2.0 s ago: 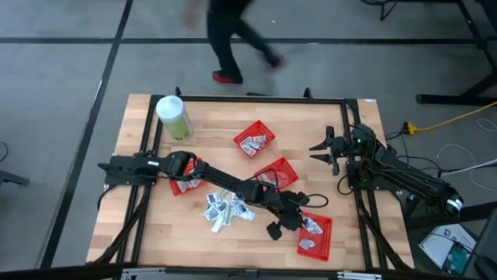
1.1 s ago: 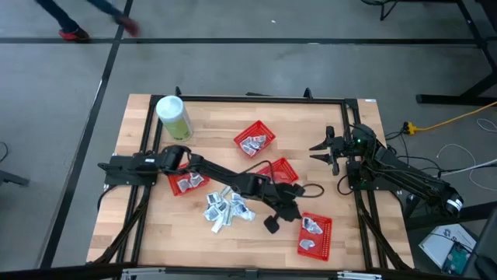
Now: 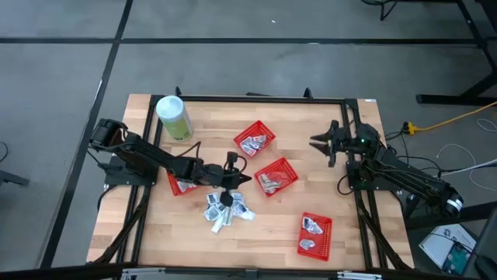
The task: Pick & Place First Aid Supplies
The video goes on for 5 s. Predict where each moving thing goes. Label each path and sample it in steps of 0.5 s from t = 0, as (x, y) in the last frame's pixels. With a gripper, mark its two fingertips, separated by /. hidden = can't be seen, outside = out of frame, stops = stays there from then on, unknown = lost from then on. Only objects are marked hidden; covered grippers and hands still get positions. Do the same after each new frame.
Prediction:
red plastic basket: (315, 236) (315, 236) (315, 236) (315, 236) (315, 236) (306, 233) (287, 221) (279, 218) stops
robot's left gripper: (252, 178)/(252, 178) (251, 177)/(251, 177) (251, 177)/(251, 177) (250, 175)/(250, 176) (251, 175)/(251, 175) (252, 173)/(252, 173) (251, 173)/(251, 174) (249, 171)/(249, 171) (250, 169)/(250, 169) (249, 161)/(249, 161) (248, 159)/(248, 159)
robot's right gripper: (309, 145)/(310, 140) (308, 153)/(307, 148) (297, 182)/(296, 177) (302, 218)/(303, 213) (307, 237)/(308, 232) (296, 232)/(296, 226) (272, 216)/(271, 210) (275, 196)/(274, 189) (293, 180)/(292, 174) (302, 171)/(301, 165) (309, 162)/(309, 155)

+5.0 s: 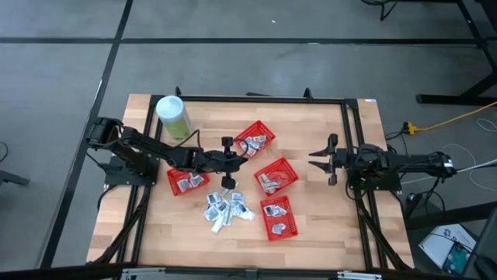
robot's left gripper: (248, 159)/(248, 159) (237, 169)/(237, 169) (232, 184)/(232, 185) (235, 176)/(234, 182) (236, 181)/(234, 186) (234, 185)/(234, 185) (240, 178)/(240, 179) (236, 180)/(235, 185) (237, 181)/(234, 189) (234, 189)/(234, 189) (241, 183)/(241, 183)

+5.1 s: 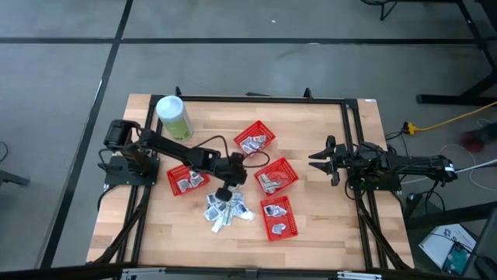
wrapped bandage strip: (232, 187) (255, 184) (268, 182) (269, 178) (270, 179) stops
robot's left gripper: (244, 182)/(244, 182) (267, 178)/(266, 178) (275, 177)/(275, 178) (273, 168)/(273, 169) (274, 164)/(272, 170) (271, 164)/(270, 170) (264, 176)/(262, 182) (246, 180)/(244, 186) (233, 186)/(230, 192) (236, 196)/(233, 200) (238, 200)/(234, 205)

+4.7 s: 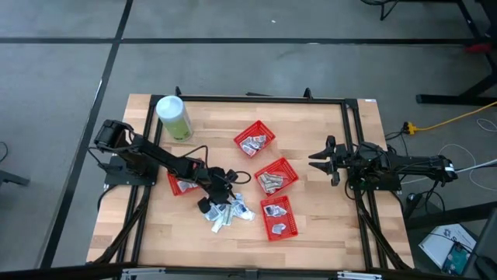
white and blue wipe packet: (238, 198) (240, 198) (241, 197) (243, 192) (249, 196) (252, 202) (259, 207) (267, 212) (271, 216) stops
robot's left gripper: (236, 199)/(232, 204) (241, 195)/(238, 200) (240, 196)/(239, 198) (242, 192)/(242, 192) (247, 195)/(247, 195) (249, 200)/(249, 200) (257, 208)/(257, 208) (261, 214)/(261, 214) (269, 215)/(269, 215) stops

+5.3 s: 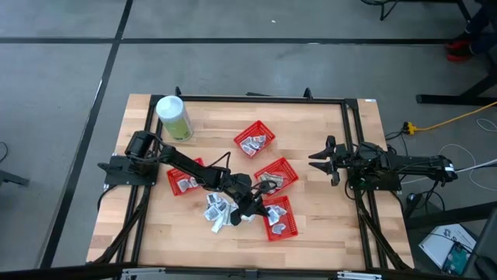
white and blue wipe packet: hidden hidden (239, 203) (239, 203) (239, 203) (239, 203) (239, 203) (239, 201) (243, 197) (247, 194) (251, 192)
robot's left gripper: (269, 216)/(269, 216) (271, 213)/(270, 215) (271, 207)/(267, 212) (259, 192)/(256, 196) (243, 190)/(241, 195) (245, 196)/(243, 200) (244, 198)/(243, 201) (244, 198)/(244, 199) (250, 196)/(250, 196) (251, 189)/(251, 189) (255, 189)/(255, 189)

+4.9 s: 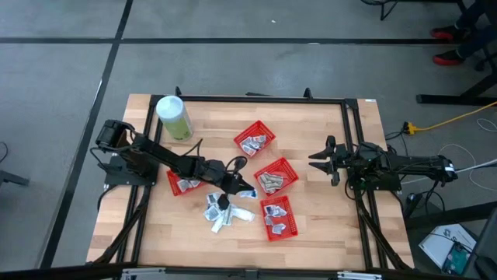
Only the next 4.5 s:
white and blue wipe packet: (248, 193) (260, 187) (265, 186) (268, 198) (272, 210) (274, 210) stops
robot's left gripper: (254, 189)/(254, 189) (261, 182)/(261, 182) (266, 180)/(266, 180) (265, 194)/(265, 194) (275, 206)/(275, 207) (277, 204)/(276, 206) (273, 201)/(271, 206) (260, 193)/(259, 196) (254, 194)/(253, 195) (238, 183)/(238, 183)

